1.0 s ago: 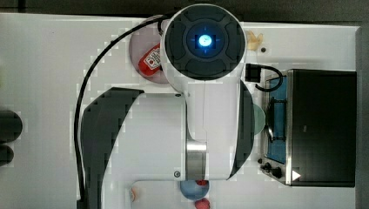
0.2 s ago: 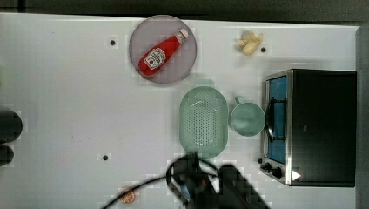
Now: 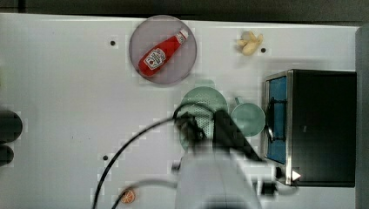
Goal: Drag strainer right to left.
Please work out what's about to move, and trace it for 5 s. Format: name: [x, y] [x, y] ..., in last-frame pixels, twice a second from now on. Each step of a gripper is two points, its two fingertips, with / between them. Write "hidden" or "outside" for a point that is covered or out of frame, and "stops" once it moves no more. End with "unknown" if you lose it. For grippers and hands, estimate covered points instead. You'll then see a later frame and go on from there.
green oval strainer: [204, 122] [204, 122] [204, 122] [202, 123] [187, 126] [171, 128] [151, 128] [130, 129] [109, 125] [94, 122] [83, 126]
gripper: [214, 156]/[191, 123] [202, 152]/[196, 126] [199, 141]/[196, 118] [188, 135]/[187, 111] [172, 141]/[170, 118] [153, 145]/[153, 122] [131, 141]/[131, 117] [112, 139]/[114, 116] [88, 137]/[89, 113] [76, 132]/[77, 109] [69, 140]/[69, 117]

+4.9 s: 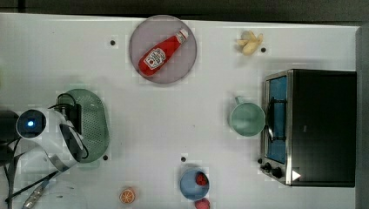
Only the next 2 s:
gripper: [71, 139]/[71, 116] [71, 139]/[71, 116] [79, 129]/[73, 103] [151, 107]/[138, 70] [266, 142]/[248, 106]

